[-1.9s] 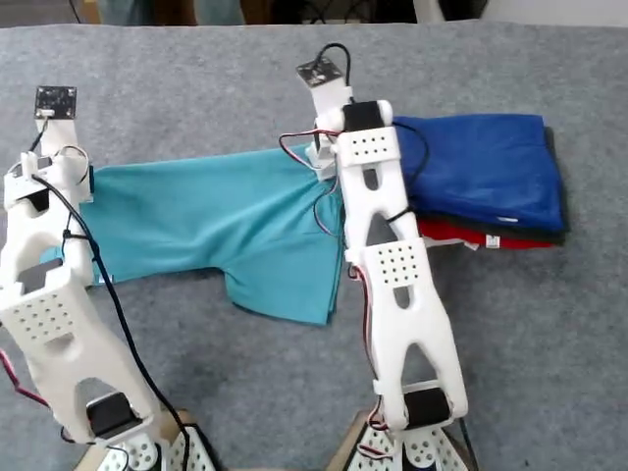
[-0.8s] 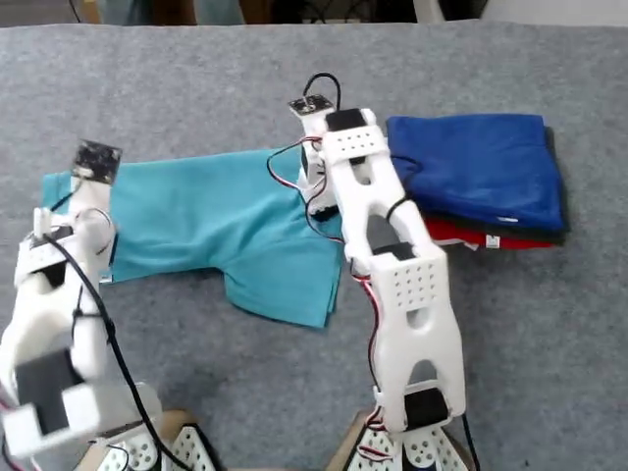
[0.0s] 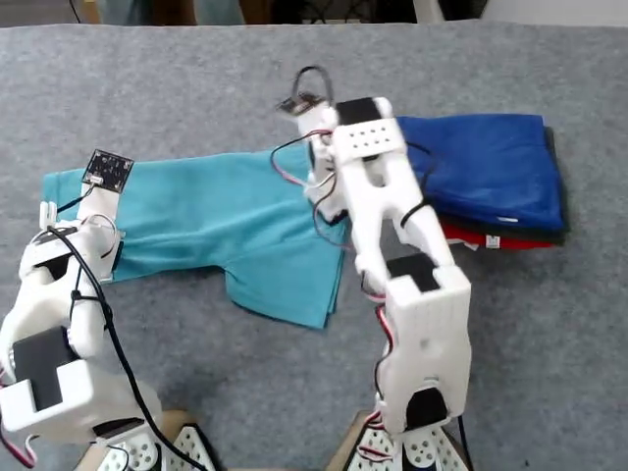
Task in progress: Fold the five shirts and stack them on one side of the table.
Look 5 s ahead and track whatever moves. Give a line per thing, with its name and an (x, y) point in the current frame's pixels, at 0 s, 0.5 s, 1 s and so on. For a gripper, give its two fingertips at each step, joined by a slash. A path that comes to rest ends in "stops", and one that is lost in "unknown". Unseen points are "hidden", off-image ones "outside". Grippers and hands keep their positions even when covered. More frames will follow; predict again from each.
teal shirt: (204, 224) (204, 224) (204, 224) (202, 221) (200, 219) (198, 216) (194, 214) stops
right gripper: (332, 225)/(341, 222) (307, 267)/(325, 256) (282, 309)/(308, 290) (277, 299)/(299, 283) (277, 275)/(293, 265) (277, 251)/(286, 246) (266, 221)/(275, 215) (267, 189)/(276, 184) (266, 183)/(280, 174) (255, 202)/(271, 192) (250, 206)/(262, 199)

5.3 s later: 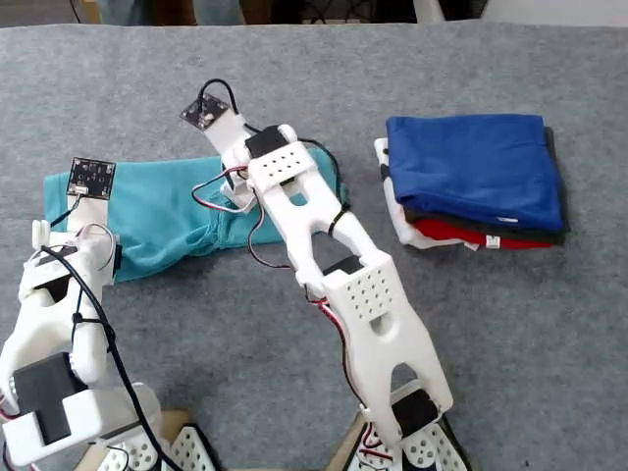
teal shirt: (190, 211) (190, 211) (190, 211) (190, 211) (190, 211) (185, 211) (162, 211) (137, 215) (169, 209) (194, 204) (205, 203)
left gripper: (102, 269)/(111, 270) (98, 268)/(107, 269) (73, 260)/(83, 260) (44, 246)/(61, 241) (43, 244)/(75, 233) (50, 235)/(66, 230) (27, 231)/(38, 226) (21, 233)/(29, 227) (118, 206)/(128, 202) (201, 190)/(210, 188) (244, 179)/(258, 177)
right gripper: (247, 209)/(257, 203) (260, 195)/(270, 189) (232, 217)/(242, 211) (250, 168)/(260, 162) (249, 164)/(259, 158) (249, 164)/(259, 158) (258, 151)/(268, 146) (313, 89)/(325, 84) (411, 50)/(424, 45) (464, 46)/(478, 42) (453, 52)/(466, 48)

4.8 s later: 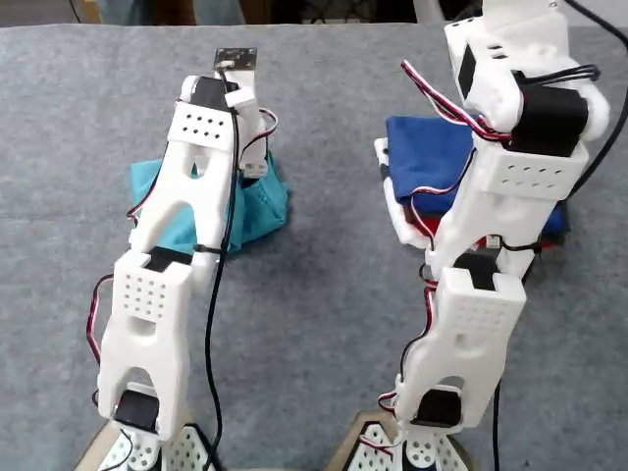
left gripper: (244, 187)/(253, 186) (243, 166)/(265, 162) (242, 144)/(277, 138) (200, 158)/(225, 153) (159, 171)/(174, 167) (132, 188)/(142, 184) (130, 208)/(140, 205) (131, 227)/(141, 224) (138, 241)/(147, 238) (144, 256)/(154, 252) (140, 231)/(150, 226)
right gripper: (464, 46)/(478, 42) (435, 61)/(449, 56) (406, 77)/(420, 71) (355, 133)/(367, 127) (304, 189)/(314, 184) (268, 211)/(278, 206) (256, 182)/(267, 177) (252, 163)/(262, 159) (257, 162)/(268, 158) (263, 161)/(274, 157) (266, 157)/(277, 153)

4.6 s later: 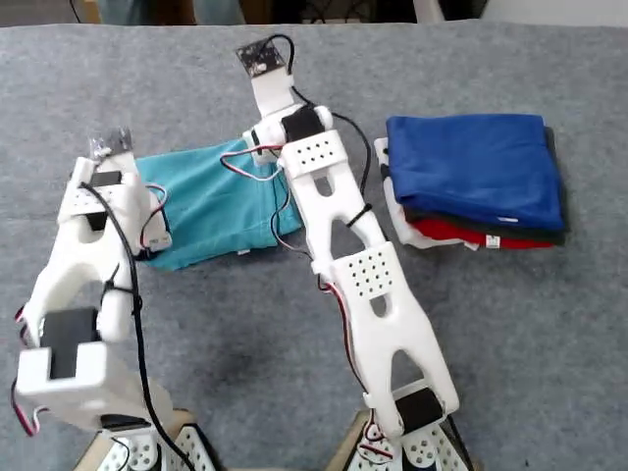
left gripper: (145, 259)/(155, 255) (138, 224)/(149, 219) (132, 188)/(142, 184) (138, 194)/(147, 191) (139, 193)/(148, 190) (139, 193)/(148, 190) (140, 193)/(149, 190) (140, 192)/(149, 189) (140, 192)/(149, 189) (140, 192)/(149, 189) (130, 190)/(142, 186)
right gripper: (264, 161)/(275, 157) (267, 157)/(278, 153) (270, 152)/(281, 148) (271, 185)/(283, 181) (276, 220)/(288, 216) (261, 223)/(274, 219) (276, 226)/(288, 222) (286, 198)/(331, 180) (259, 212)/(308, 189) (253, 221)/(299, 198) (255, 225)/(301, 200)

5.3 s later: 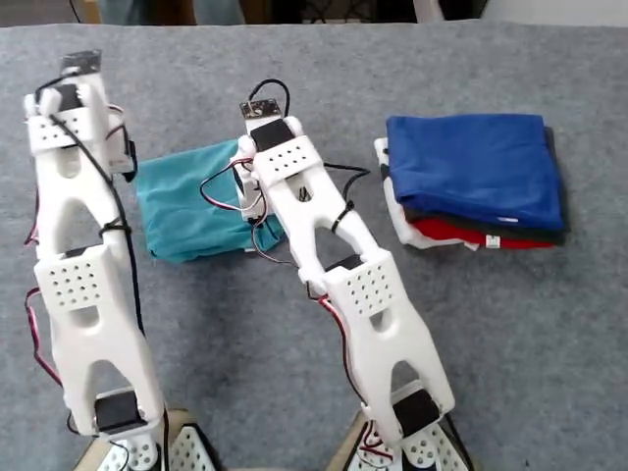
teal shirt: (215, 199) (215, 199) (217, 201) (218, 204) (218, 204) (221, 203) (230, 194) (258, 154) (347, 111) (451, 127) (477, 148)
left gripper: (116, 185)/(130, 182) (132, 198)/(173, 187) (145, 193)/(179, 187) (128, 167)/(169, 158) (138, 181)/(173, 174) (154, 180)/(176, 175) (168, 173)/(178, 171) (191, 140)/(200, 138) (270, 108)/(278, 109) (361, 116)/(371, 118) (347, 109)/(366, 111)
right gripper: (255, 225)/(303, 199) (255, 225)/(303, 199) (256, 226)/(304, 199) (261, 233)/(307, 202) (262, 235)/(308, 203) (263, 234)/(307, 204) (269, 222)/(305, 201) (307, 170)/(325, 166) (411, 135)/(423, 135) (508, 158)/(520, 160) (531, 171)/(542, 175)

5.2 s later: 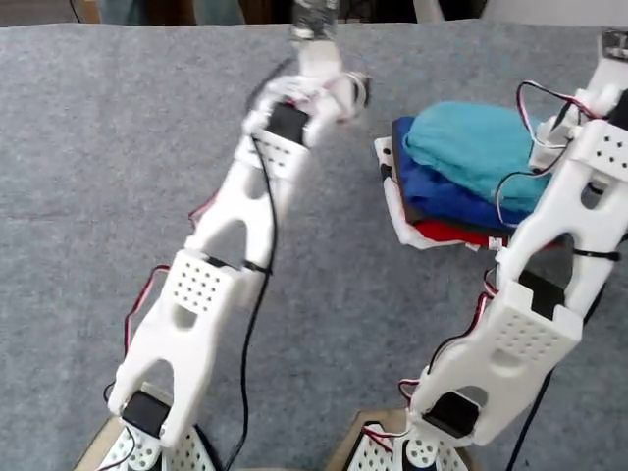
left gripper: (341, 107)/(364, 109) (222, 107)/(244, 104) (103, 108)/(125, 98) (115, 224)/(131, 220) (130, 309)/(142, 308) (145, 337)/(155, 338) (152, 350)/(162, 351) stops
right gripper: (540, 177)/(551, 181) (521, 189)/(535, 194) (502, 201)/(519, 208) (477, 203)/(497, 207) (450, 242)/(471, 244) (425, 315)/(441, 314) (407, 347)/(419, 346) stops

